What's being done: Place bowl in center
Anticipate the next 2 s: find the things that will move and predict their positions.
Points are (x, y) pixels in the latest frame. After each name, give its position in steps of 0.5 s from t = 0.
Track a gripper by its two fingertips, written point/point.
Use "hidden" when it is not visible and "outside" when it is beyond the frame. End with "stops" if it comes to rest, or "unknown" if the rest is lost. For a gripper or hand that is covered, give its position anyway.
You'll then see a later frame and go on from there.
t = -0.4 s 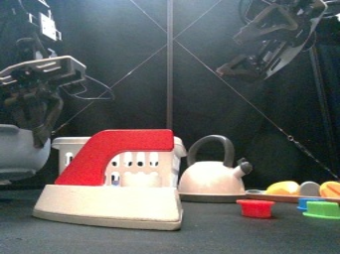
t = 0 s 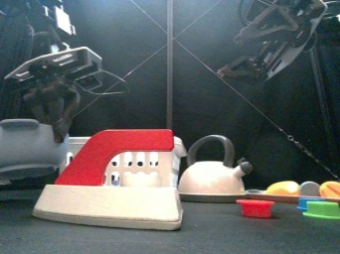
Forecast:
gray bowl: (25, 148) (78, 155) (120, 173) (129, 178) (138, 183)
left gripper: (59, 143)/(55, 141) (112, 145)/(107, 144) (150, 166)/(146, 164) (162, 168)/(155, 167) (173, 170)/(164, 169)
right gripper: (217, 73)/(235, 40) (219, 75)/(237, 42) (221, 77)/(239, 45) stops

